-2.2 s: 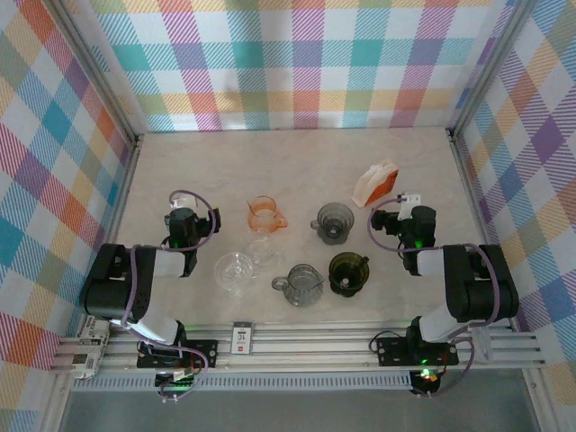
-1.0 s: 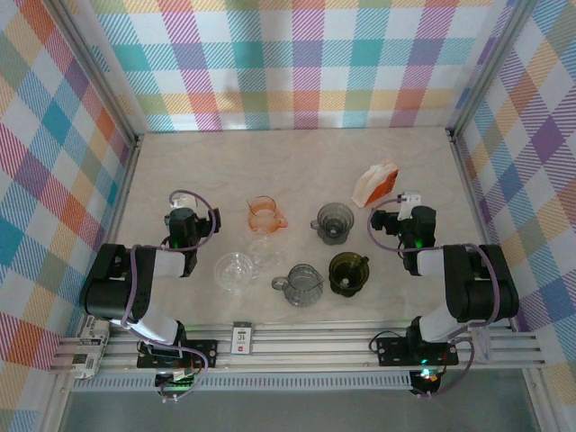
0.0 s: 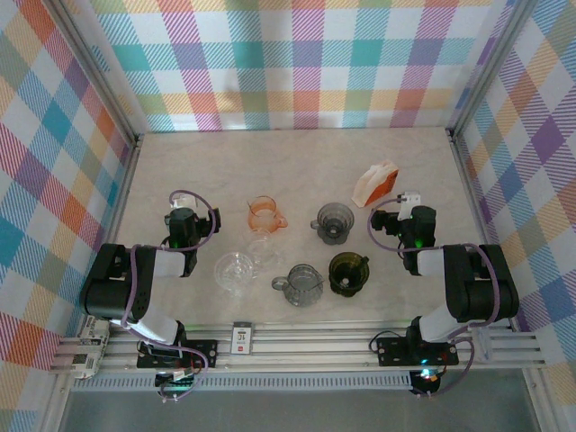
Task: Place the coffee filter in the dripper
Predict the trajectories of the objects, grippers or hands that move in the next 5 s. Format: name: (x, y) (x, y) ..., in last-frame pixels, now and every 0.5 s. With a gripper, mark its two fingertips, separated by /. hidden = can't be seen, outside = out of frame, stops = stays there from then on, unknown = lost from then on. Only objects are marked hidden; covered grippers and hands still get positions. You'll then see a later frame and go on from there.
dark green dripper: (348, 274) (348, 274) (348, 274) (348, 274) (348, 274) (349, 274) (352, 262) (331, 264) (311, 266) (303, 268) (304, 270)
robot's left gripper: (181, 214)/(211, 210) (176, 200)/(207, 195) (161, 190)/(185, 168) (197, 214)/(218, 194) (204, 239)/(222, 224) (205, 241)/(223, 226) (204, 245)/(225, 227) stops
robot's right gripper: (378, 208)/(407, 207) (387, 199)/(417, 204) (391, 193)/(416, 209) (374, 215)/(395, 226) (364, 263)/(378, 266) (363, 269)/(370, 271) (369, 259)/(370, 259) (333, 244)/(334, 244) (317, 258)/(318, 258) (318, 259)/(319, 259) (312, 261)/(329, 258)

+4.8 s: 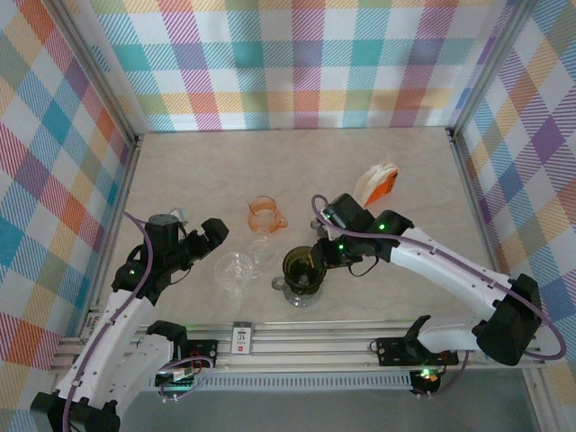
orange filter pack: (375, 184) (375, 184) (375, 184) (375, 184) (375, 184) (373, 183) (370, 183) (367, 186) (364, 190) stops
robot's right gripper: (314, 262)/(324, 260) (325, 240)/(350, 239) (361, 186)/(391, 200) (359, 172)/(384, 188) (358, 173)/(383, 188) (359, 176)/(384, 188) (362, 183)/(383, 188) (354, 187)/(372, 189) (354, 192)/(377, 193) (359, 184)/(375, 186) (356, 186)/(364, 186)

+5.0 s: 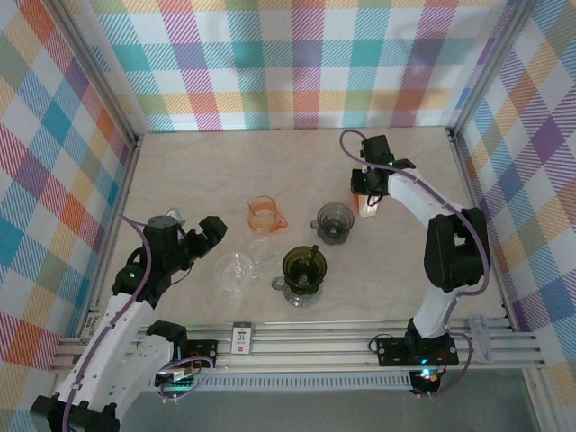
white paper coffee filter: (368, 192) (368, 191) (369, 191) (369, 191) (369, 191) (369, 189) (371, 186) (366, 191) (337, 230) (318, 254) (311, 260)
robot's left gripper: (202, 245)/(223, 225) (202, 246)/(223, 227) (202, 246)/(223, 227) (202, 247)/(223, 228) (203, 248)/(224, 229) (203, 249)/(224, 229) (203, 249)/(224, 229) (207, 244)/(227, 225) (217, 241)/(239, 226) (222, 245)/(244, 231) (224, 245)/(247, 232)
robot's right gripper: (356, 186)/(364, 186) (357, 185)/(362, 186) (357, 186)/(364, 187) (359, 186)/(363, 186) (358, 185)/(364, 186) (361, 183)/(361, 184) (364, 177)/(364, 177) (365, 179)/(365, 180) (341, 219)/(341, 219) (316, 252)/(317, 251) (299, 253)/(299, 253)

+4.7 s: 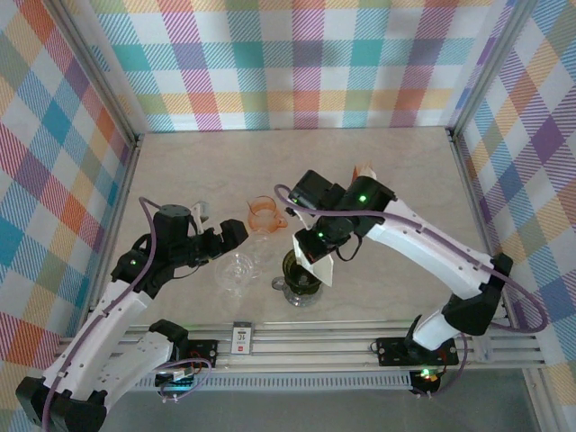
robot's left gripper: (224, 245)/(247, 232) (224, 245)/(247, 232) (225, 245)/(247, 232) (253, 248)/(271, 243) (276, 258)/(292, 256) (270, 259)/(285, 258) (270, 259)/(285, 258) (271, 258)/(285, 258) (271, 258)/(286, 257) (275, 257)/(287, 256) (275, 258)/(285, 257)
robot's right gripper: (308, 251)/(308, 250) (296, 257)/(297, 257) (289, 265)/(303, 256) (308, 254)/(330, 243) (320, 260)/(344, 251) (320, 261)/(346, 252) (303, 264)/(329, 252) (302, 268)/(328, 255) (305, 272)/(330, 259) (305, 272)/(330, 260) (303, 265)/(330, 253)

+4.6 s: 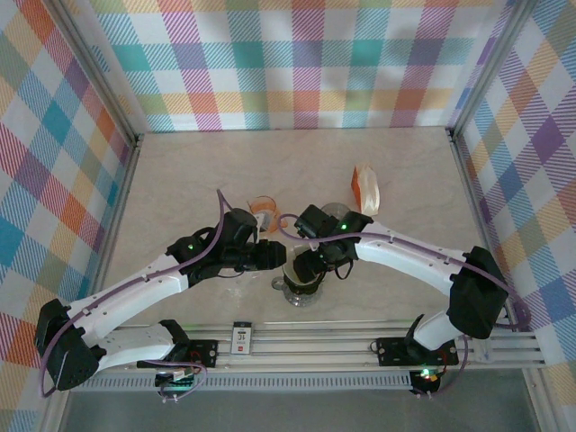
robot's right gripper: (304, 272)/(329, 260) (305, 262)/(331, 251) (315, 266)/(342, 254) (315, 254)/(344, 244) (310, 259)/(338, 249) (304, 269)/(331, 257) stops

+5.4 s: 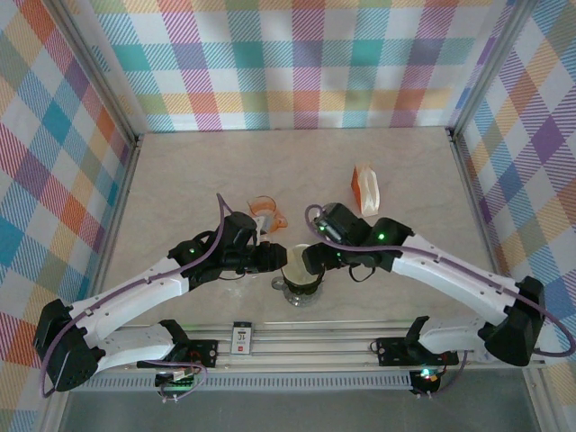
dark green dripper: (304, 270) (304, 270) (304, 270) (304, 270) (304, 270) (304, 270) (304, 270) (304, 270) (303, 269) (285, 253) (263, 234)
grey glass server: (301, 285) (301, 285) (301, 285) (301, 285) (301, 285) (301, 285) (301, 285) (301, 285) (299, 284) (282, 269) (262, 252)
white paper coffee filter: (302, 265) (303, 264) (303, 264) (304, 264) (304, 264) (304, 264) (304, 264) (304, 264) (303, 262) (285, 245) (262, 226)
clear glass pitcher: (264, 252) (264, 252) (264, 252) (264, 252) (263, 251) (263, 250) (259, 247) (253, 237) (243, 229) (229, 233) (213, 240)
robot's left gripper: (279, 259)/(287, 258) (277, 259)/(289, 258) (274, 258)/(289, 256) (252, 239)/(264, 234) (240, 243)/(249, 240) (240, 243)/(242, 242) (237, 241)/(239, 240) (231, 231)/(233, 231) (219, 225)/(221, 225) (203, 232)/(204, 231) (189, 238)/(190, 237)
robot's right gripper: (310, 260)/(339, 249) (312, 254)/(341, 244) (317, 248)/(347, 237) (330, 255)/(361, 245) (344, 267)/(375, 260) (349, 282)/(379, 276) (338, 301)/(363, 296) (324, 306)/(339, 303) (312, 302)/(323, 299) (296, 287)/(306, 284) (274, 265)/(283, 263)

